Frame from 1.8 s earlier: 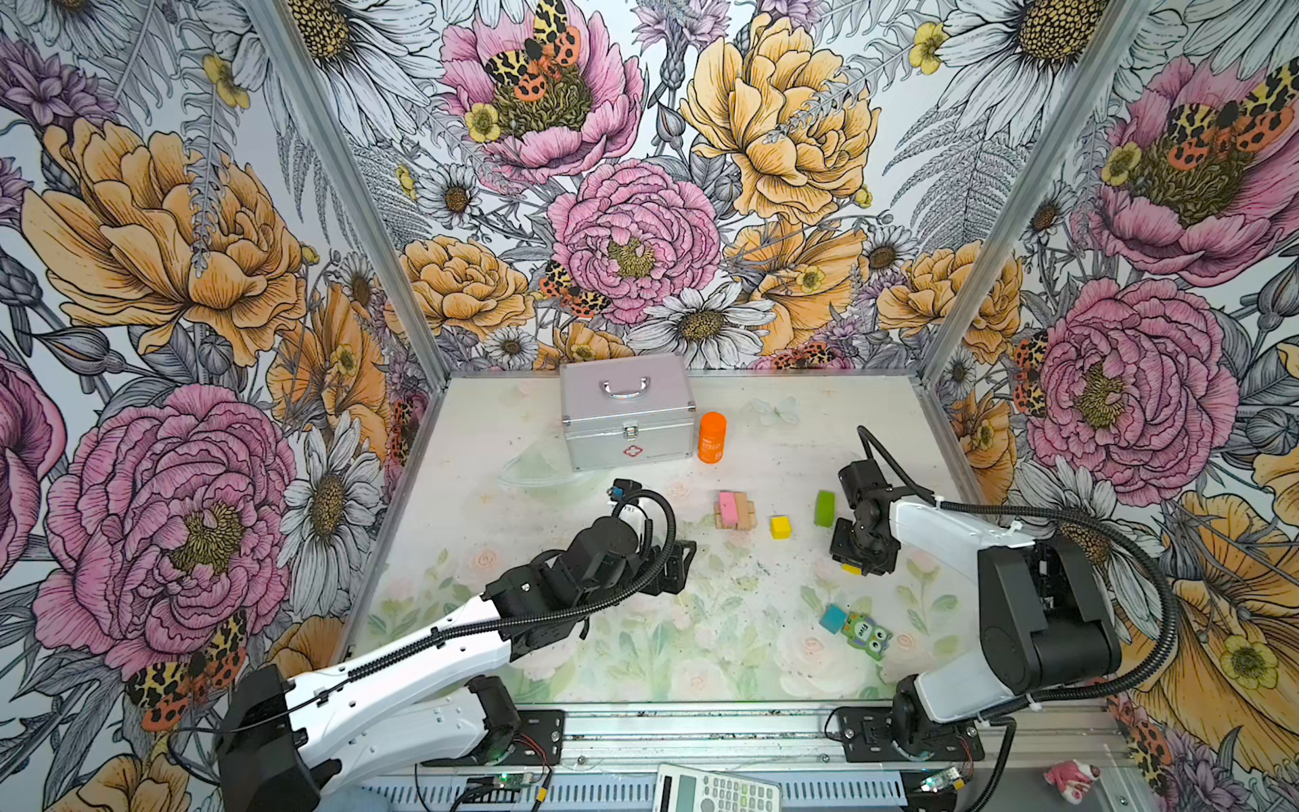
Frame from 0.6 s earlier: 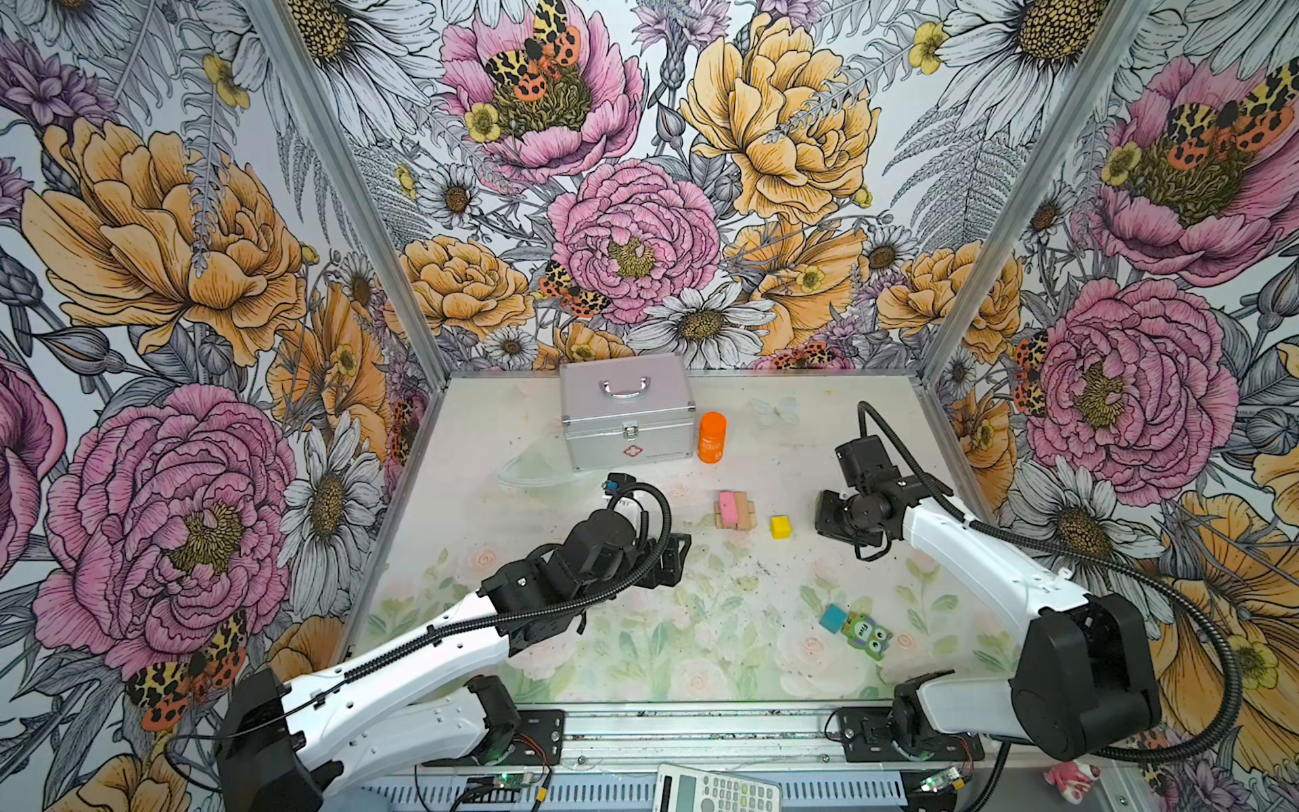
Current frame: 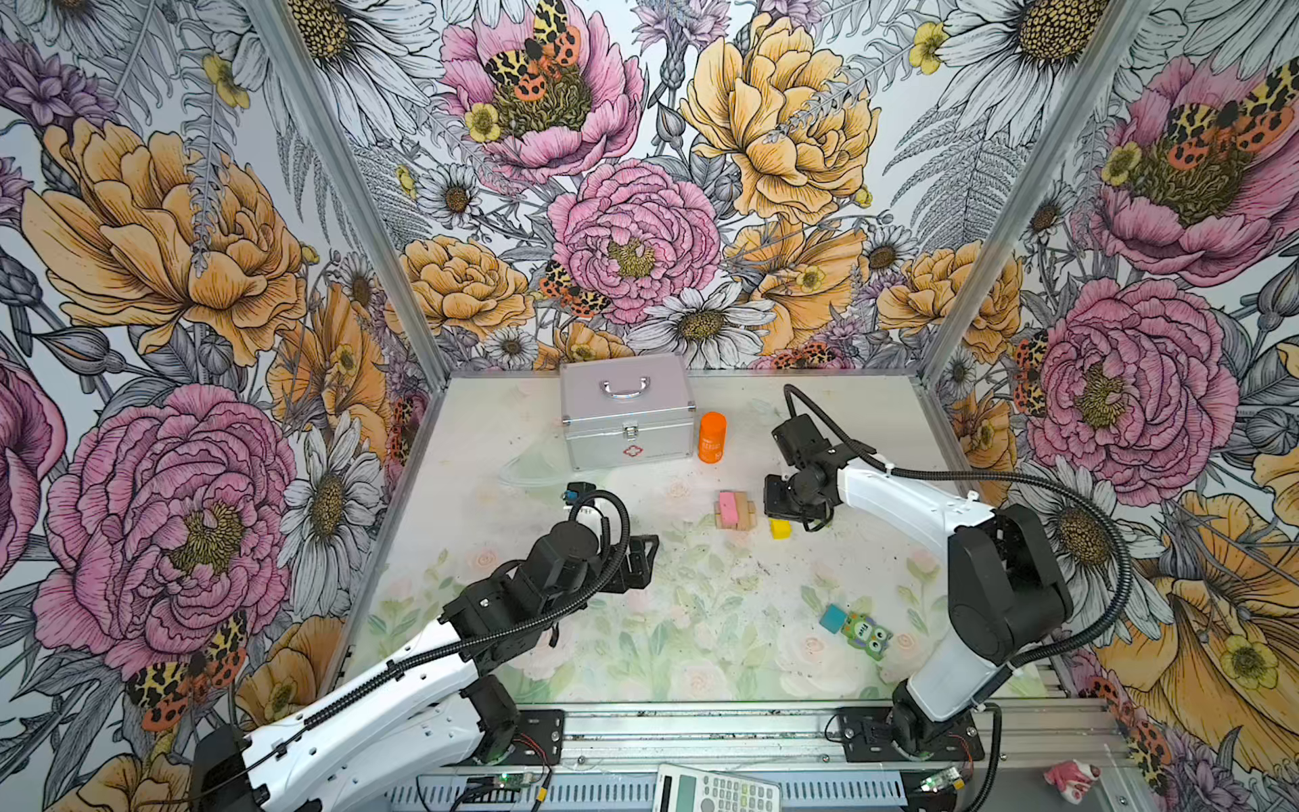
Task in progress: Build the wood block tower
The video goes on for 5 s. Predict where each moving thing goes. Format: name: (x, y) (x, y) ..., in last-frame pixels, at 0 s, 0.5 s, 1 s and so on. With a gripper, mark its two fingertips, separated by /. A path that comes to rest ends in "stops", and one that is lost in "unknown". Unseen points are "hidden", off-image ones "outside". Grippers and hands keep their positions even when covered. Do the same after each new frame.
robot's right gripper: (767, 511)/(783, 513) (747, 505)/(762, 506) (743, 507)/(757, 508) (741, 509)/(755, 510) (739, 509)/(755, 510) (739, 510)/(755, 510) (738, 510)/(755, 511) (738, 509)/(756, 509) (730, 503)/(765, 504) stops

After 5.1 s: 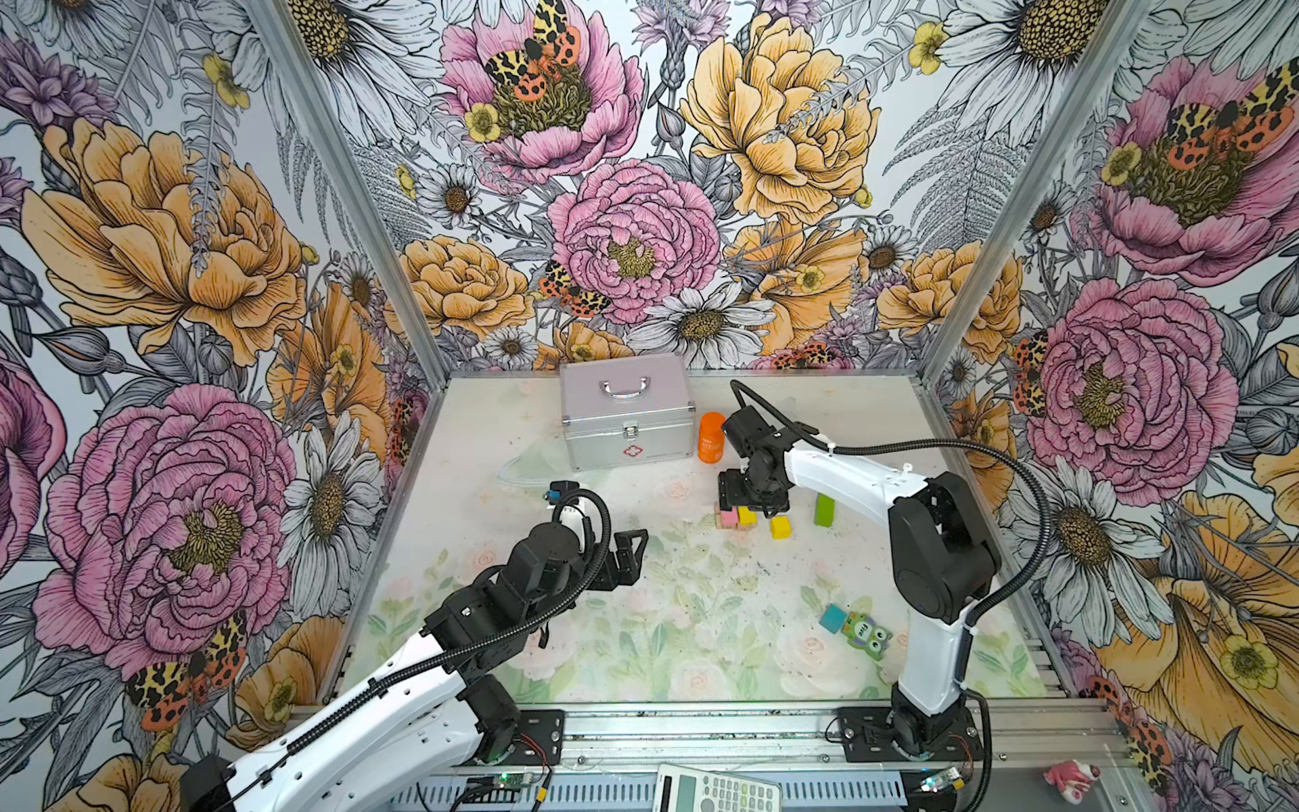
robot's left gripper: (595, 535)/(646, 535) (585, 538)/(635, 536) (579, 540)/(629, 538) (581, 541)/(631, 539) (616, 539)/(667, 543) (625, 531)/(675, 537) (620, 525)/(669, 529) (619, 523)/(668, 528) (607, 522)/(656, 525) (593, 523)/(643, 525) (593, 523)/(643, 525)
robot's right gripper: (724, 505)/(762, 506) (719, 506)/(755, 507) (722, 503)/(755, 503) (744, 476)/(784, 478) (822, 556)/(861, 566) (824, 601)/(857, 612) (815, 609)/(852, 621) (809, 610)/(843, 622) (812, 598)/(834, 604) (800, 558)/(826, 566) (804, 587)/(840, 597)

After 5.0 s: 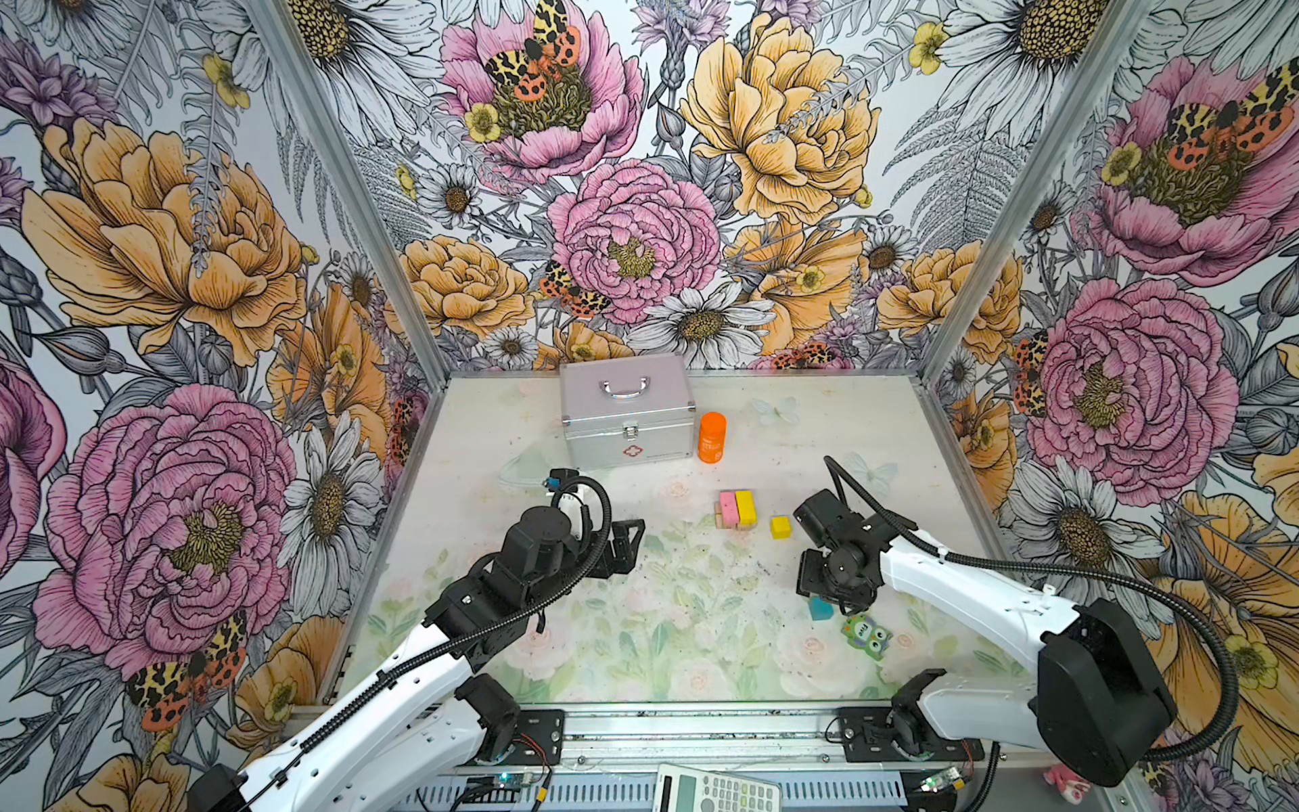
teal cube: (820, 605) (820, 605) (823, 584) (827, 562) (829, 561) (830, 560) (830, 560) (830, 560) (830, 560) (830, 560) hidden
green owl block: (867, 633) (867, 633) (867, 633) (867, 633) (867, 633) (867, 633) (867, 633) (865, 631) (861, 627) (854, 623) (821, 605)
robot's right gripper: (804, 587)/(840, 597) (809, 603)/(832, 609) (812, 581)/(829, 586) (817, 557)/(842, 565) (834, 571)/(887, 600) (844, 621)/(897, 659) (837, 620)/(887, 655) (842, 620)/(877, 641) (841, 620)/(877, 640) (829, 618)/(866, 635) (799, 605)/(836, 616)

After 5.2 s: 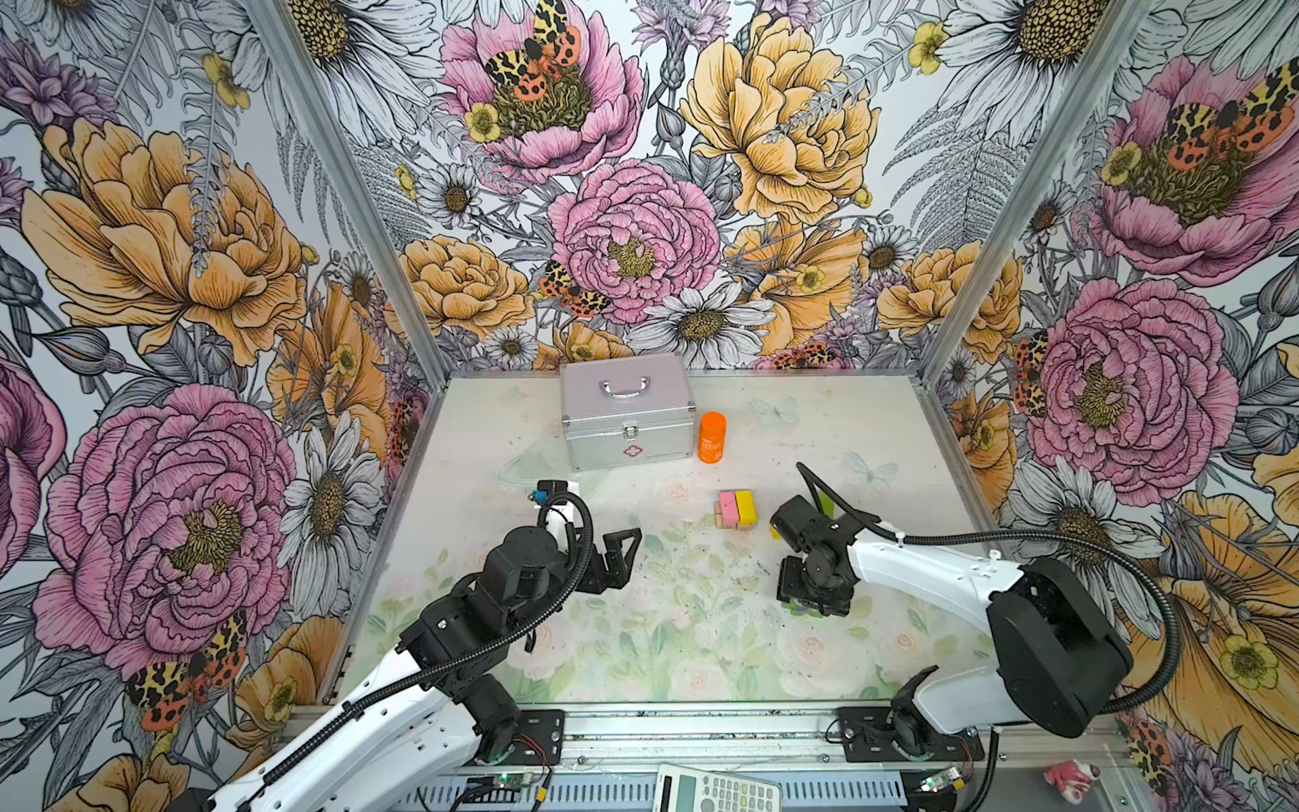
green owl block: (810, 599) (787, 589) (785, 589) (784, 589) hidden hidden (746, 502) stops
robot's right gripper: (786, 598)/(822, 607) (766, 588)/(802, 594) (764, 588)/(804, 594) (763, 590)/(802, 595) (758, 566)/(797, 571) (737, 518)/(775, 520) (729, 502)/(765, 502) (725, 507)/(761, 506) stops

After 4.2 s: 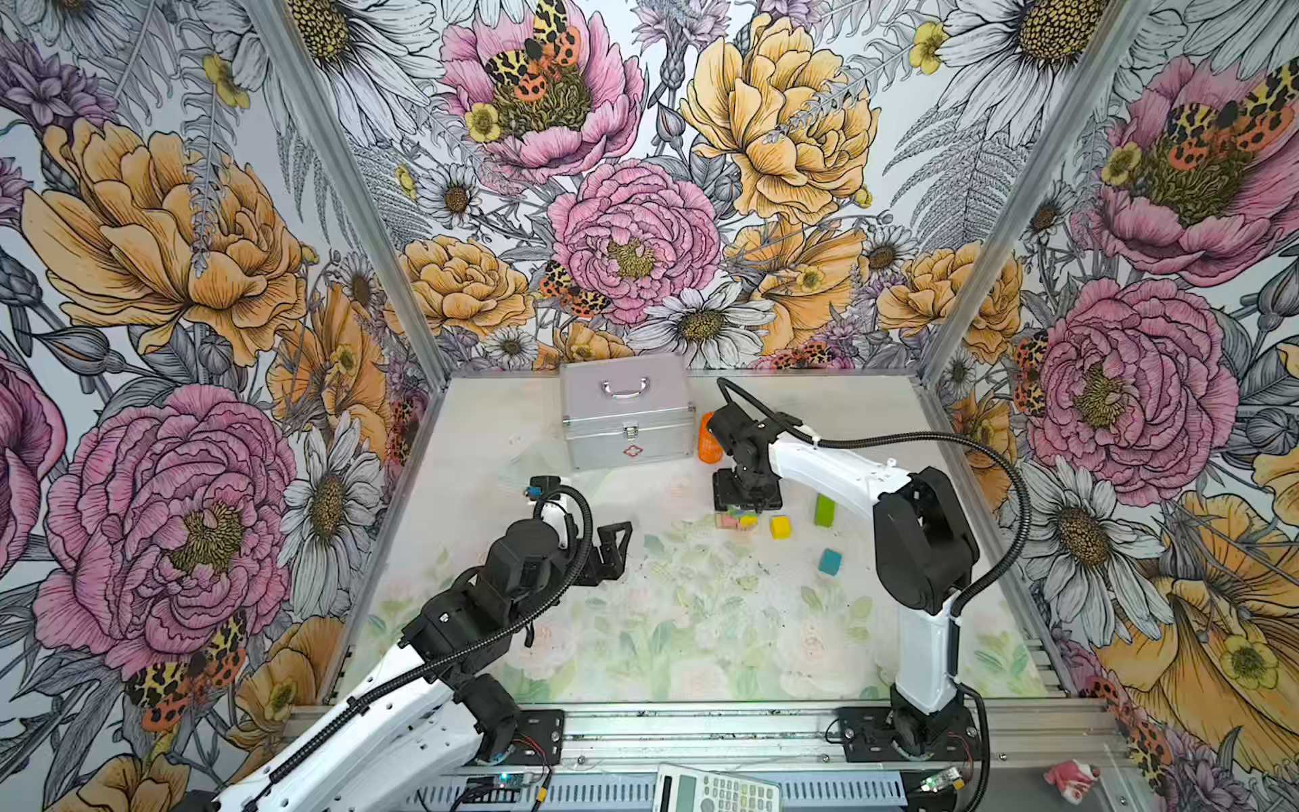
robot's left gripper: (578, 528)/(629, 527) (577, 528)/(628, 527) (575, 528)/(627, 526) (576, 524)/(628, 522) (623, 537)/(675, 542) (689, 537)/(745, 552) (693, 508)/(748, 519) (659, 516)/(714, 524) (620, 525)/(673, 526) (609, 525)/(661, 522) (606, 522)/(658, 519)
robot's right gripper: (723, 507)/(758, 506) (721, 506)/(756, 505) (718, 506)/(758, 504) (726, 475)/(770, 475) (795, 529)/(844, 532) (824, 552)/(873, 565) (819, 547)/(855, 554) (788, 536)/(819, 541) (780, 527)/(807, 530) (774, 523)/(800, 526) (770, 520)/(796, 522)

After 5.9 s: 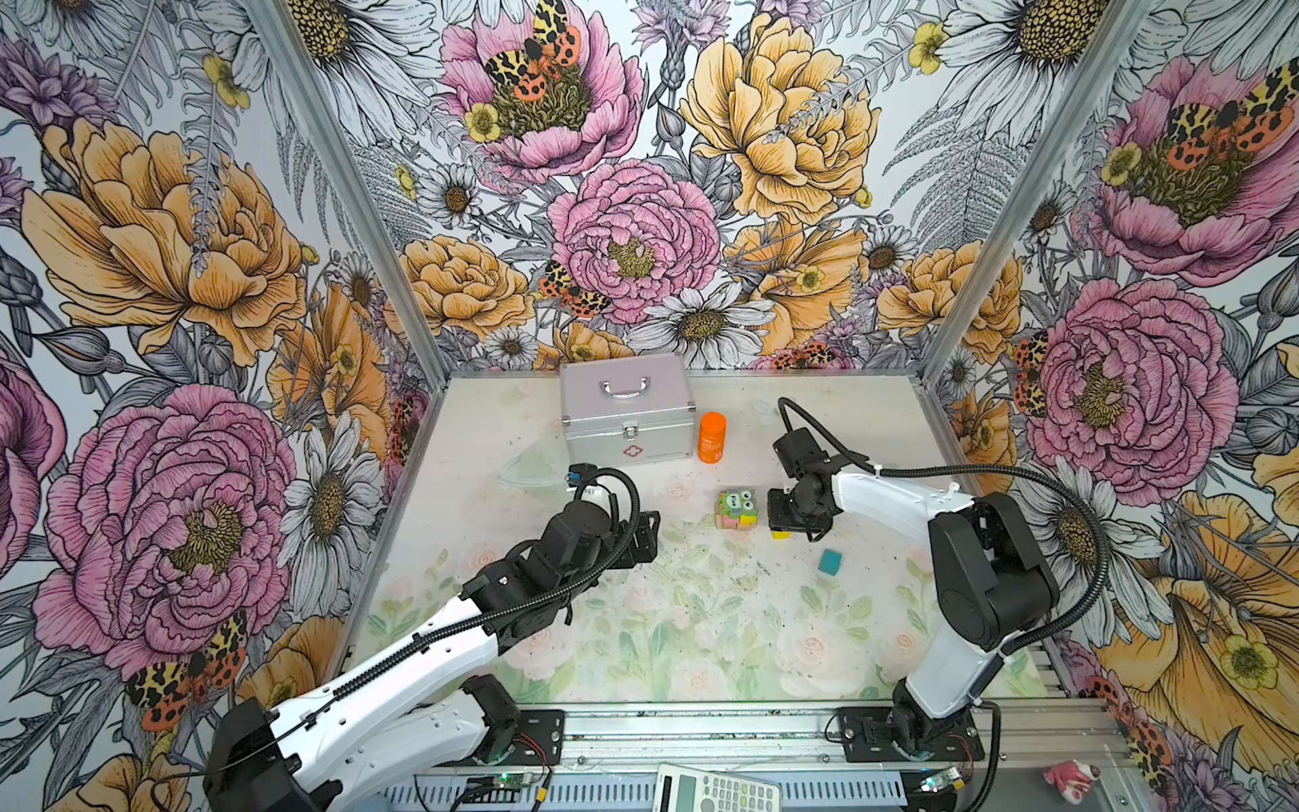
robot's left gripper: (606, 520)/(658, 516) (603, 523)/(655, 518) (602, 524)/(654, 519) (599, 529)/(649, 524) (598, 531)/(648, 526) (624, 543)/(671, 544) (630, 550)/(678, 555) (624, 550)/(672, 556) stops
robot's right gripper: (770, 524)/(791, 525) (772, 524)/(791, 525) (773, 524)/(789, 525) (778, 520)/(794, 521) (786, 513)/(803, 514) (755, 487)/(772, 487) (734, 492)/(751, 492) (728, 493)/(745, 493) stops

